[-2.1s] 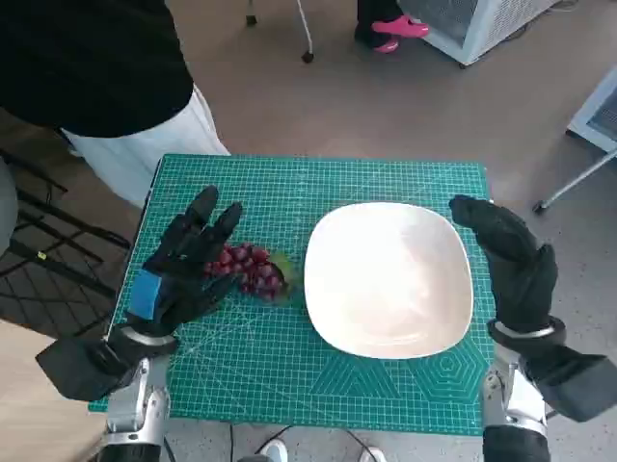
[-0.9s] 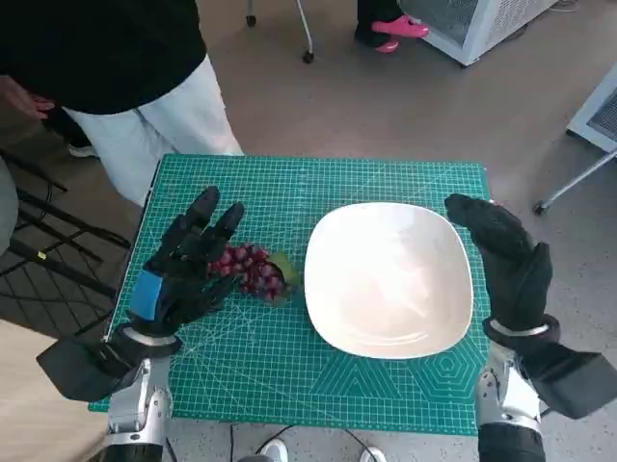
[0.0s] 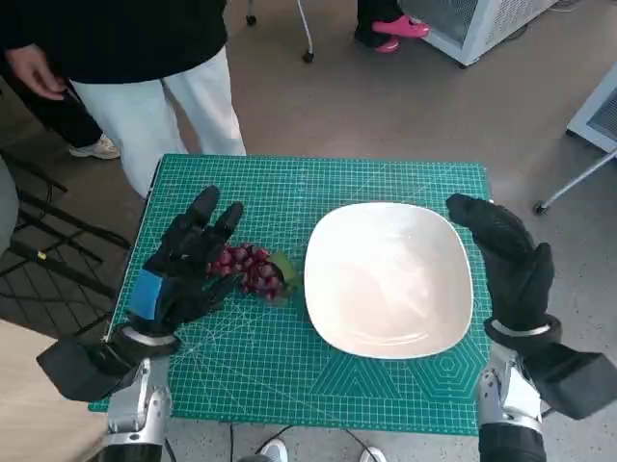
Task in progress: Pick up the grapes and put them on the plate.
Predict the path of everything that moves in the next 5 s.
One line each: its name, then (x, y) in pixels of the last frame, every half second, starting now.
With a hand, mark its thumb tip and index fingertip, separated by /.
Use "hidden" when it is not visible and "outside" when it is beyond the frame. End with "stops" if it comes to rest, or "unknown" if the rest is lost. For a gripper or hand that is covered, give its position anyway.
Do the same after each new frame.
bunch of red grapes: (248, 270) (248, 270) (248, 270) (248, 270) (248, 270) hidden hidden hidden (248, 259) stops
left black-gloved robot hand: (240, 275)/(240, 204) (248, 290)/(240, 197) (245, 297)/(258, 205) (251, 300)/(267, 209) (254, 296)/(268, 212) (255, 293)/(269, 218) (255, 290)/(270, 225) (256, 284)/(271, 229) (256, 272)/(270, 225) (255, 266)/(267, 220) (255, 266)/(267, 220)
human hand on the left: (64, 88)/(63, 98) (61, 68)/(67, 84) outside outside outside outside outside outside outside outside outside
human hand on the right: outside outside outside (80, 12)/(96, 19) (113, 35)/(125, 44) (153, 45)/(162, 54) (186, 42)/(195, 52) (206, 43)/(213, 55) (212, 46)/(219, 59) stops

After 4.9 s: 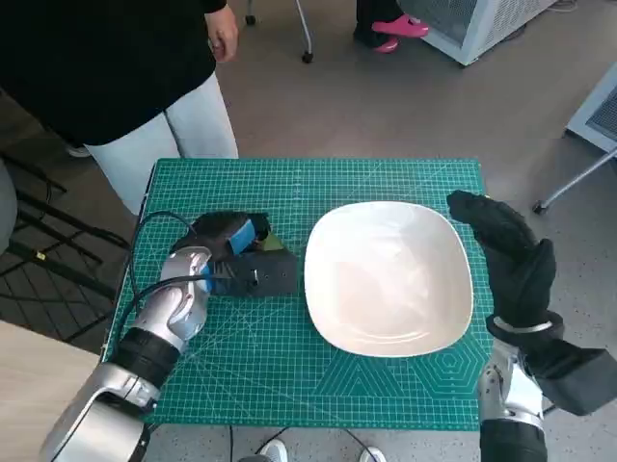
bunch of red grapes: (246, 255) (246, 255) (246, 259) (238, 246) (229, 233) (267, 237) (307, 241) (357, 242) (395, 244) (399, 247) (398, 253)
left black-gloved robot hand: (255, 266)/(267, 220) (255, 266)/(267, 220) (256, 269)/(271, 228) (250, 261)/(264, 211) (243, 252)/(257, 194) (280, 256)/(299, 198) (319, 260)/(343, 202) (368, 261)/(393, 207) (407, 263)/(439, 210) (411, 266)/(443, 214) (410, 271)/(442, 214)
right black-gloved robot hand: (548, 240)/(448, 198) (547, 240)/(448, 198) (549, 239)/(449, 198) (548, 238)/(449, 197) (548, 237)/(448, 196) (551, 237)/(451, 196) (554, 238)/(453, 196) (560, 243)/(457, 198) (571, 246)/(466, 198) (574, 249)/(469, 199) (568, 249)/(466, 199)

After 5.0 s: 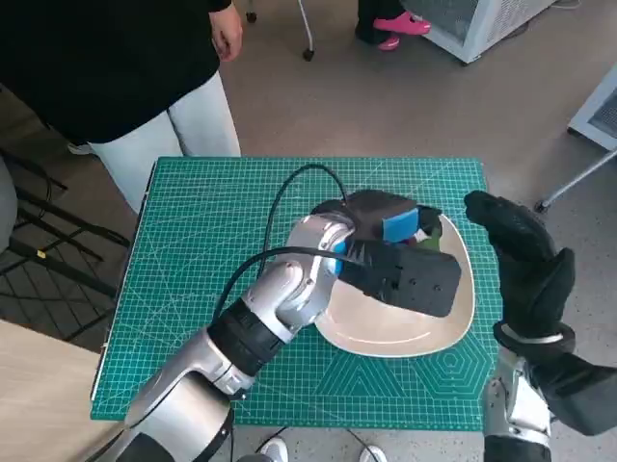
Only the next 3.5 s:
bunch of red grapes: (398, 253) (383, 286) stops
left black-gloved robot hand: (410, 271)/(442, 214) (403, 280)/(443, 215) (370, 259)/(408, 181) (328, 232)/(335, 134) (291, 239)/(286, 148) (255, 246)/(237, 162) (255, 252)/(238, 170) (255, 257)/(238, 178)
right black-gloved robot hand: (568, 249)/(466, 199) (566, 249)/(464, 200) (564, 249)/(463, 201) (561, 249)/(461, 202) (557, 248)/(458, 202) (552, 246)/(454, 202) stops
human hand on the right: (215, 47)/(223, 60) (215, 47)/(223, 61) (204, 55)/(212, 70) (186, 68)/(197, 85) outside outside outside outside

